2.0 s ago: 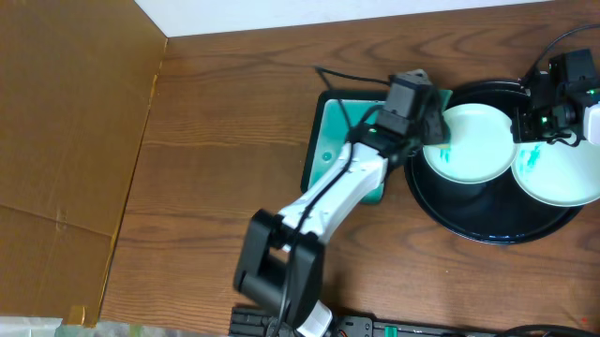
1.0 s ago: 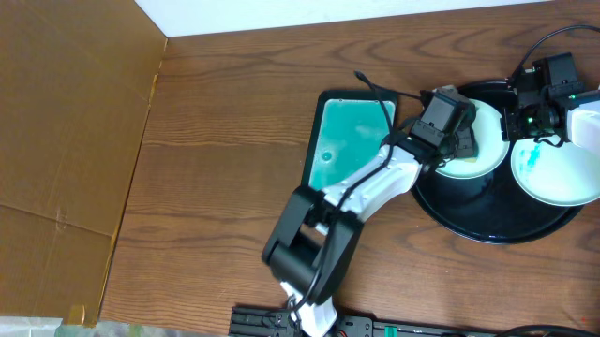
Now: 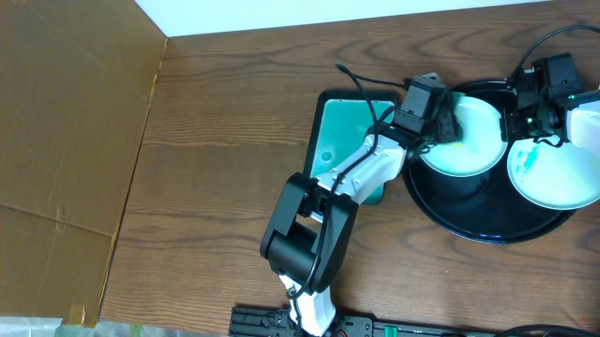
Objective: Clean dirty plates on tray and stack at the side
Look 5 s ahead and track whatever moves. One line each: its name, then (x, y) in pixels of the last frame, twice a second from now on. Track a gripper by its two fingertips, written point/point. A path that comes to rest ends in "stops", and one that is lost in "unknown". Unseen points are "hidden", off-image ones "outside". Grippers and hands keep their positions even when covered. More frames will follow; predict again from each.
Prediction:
green and yellow sponge: (451, 120) (464, 133) (427, 118) (397, 112) (339, 122) (337, 123) stops
pale green plate: (462, 137) (462, 136) (461, 135) (461, 137) (474, 105) (482, 98) (491, 92) hidden hidden hidden hidden
left gripper: (446, 121)/(457, 128) (457, 133)/(468, 140) (425, 119)/(436, 125) (395, 112)/(407, 118) (337, 122)/(350, 126) stops
right gripper: (501, 126)/(504, 132) (501, 126)/(504, 132) (501, 126)/(504, 132) (495, 125)/(500, 132) (489, 101)/(495, 106) (489, 84)/(495, 88) (488, 67)/(495, 71) outside outside outside outside

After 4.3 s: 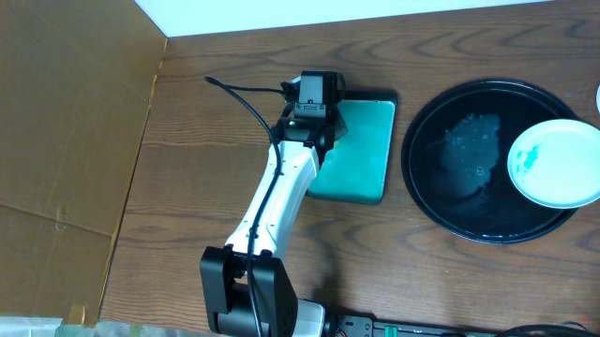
green and yellow sponge: (335, 124) (335, 124) (335, 124) (335, 124) (335, 124) (335, 125) (346, 123) (353, 123) (353, 134) (352, 132) (396, 120)
pale green plate: (559, 164) (559, 164) (559, 164) (559, 164) (552, 162) (537, 142) (501, 131) (487, 148) stops
left gripper: (333, 124)/(346, 129) (333, 124)/(346, 129) (333, 124)/(346, 129) (333, 124)/(346, 129) (333, 124)/(346, 129) (334, 124)/(347, 129) (344, 123)/(357, 127) (351, 123)/(364, 127) (352, 132)/(365, 136) (350, 130)/(363, 134) (388, 121)/(400, 127)
right gripper: outside outside outside (594, 169)/(598, 174) (590, 170)/(595, 176) (582, 152)/(587, 159) (548, 133)/(552, 139) (530, 144)/(533, 150) stops

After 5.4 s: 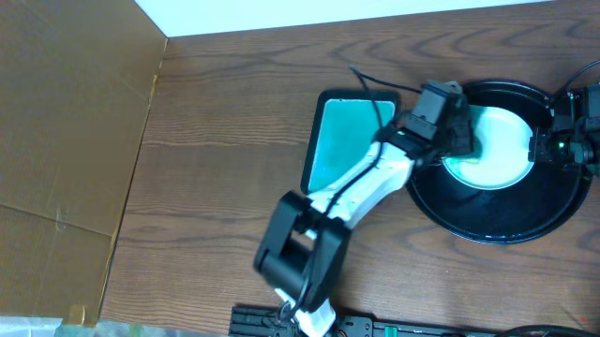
green and yellow sponge: (467, 134) (464, 140) (470, 130) (474, 129) (464, 144) (400, 125) (360, 137) (352, 147) stops
pale green plate: (487, 148) (487, 148) (485, 149) (483, 151) (483, 152) (483, 149) (491, 132) (506, 102) (517, 83) (515, 89) (511, 92)
left gripper: (458, 134)/(471, 141) (459, 140)/(471, 147) (465, 132)/(476, 139) (469, 131)/(481, 138) (461, 144)/(472, 152) (397, 125)/(409, 130) (358, 133)/(371, 137) (341, 127)/(361, 134) (324, 113)/(353, 123) stops
right gripper: (529, 145)/(532, 151) (528, 145)/(532, 151) (526, 147)/(530, 152) (524, 148)/(528, 154) (524, 148)/(528, 154) (522, 141)/(526, 147) (511, 123)/(516, 129) (509, 87)/(516, 92) (511, 61)/(519, 66) (506, 67)/(513, 72) (505, 70)/(513, 75)

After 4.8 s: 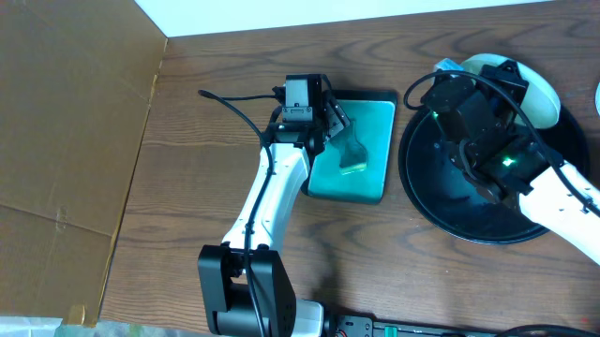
right gripper: (505, 70)/(513, 75) outside outside outside outside (567, 188)/(572, 193) (559, 203)/(565, 213) (551, 195)/(557, 234) (561, 194)/(562, 238) (575, 194)/(570, 239) (584, 195)/(576, 240)

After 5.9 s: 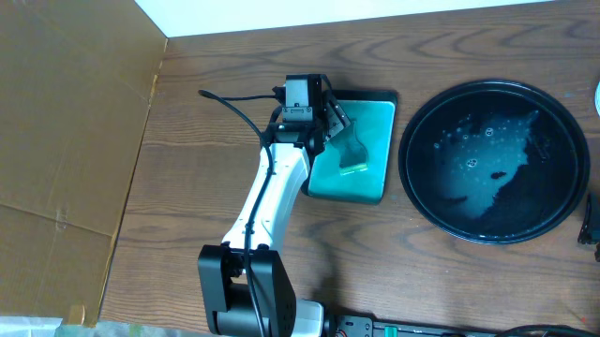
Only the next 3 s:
left gripper: (320, 113)/(350, 124) (311, 125)/(342, 138) (278, 154)/(314, 164) (279, 173)/(317, 174) (280, 192)/(320, 184) stops

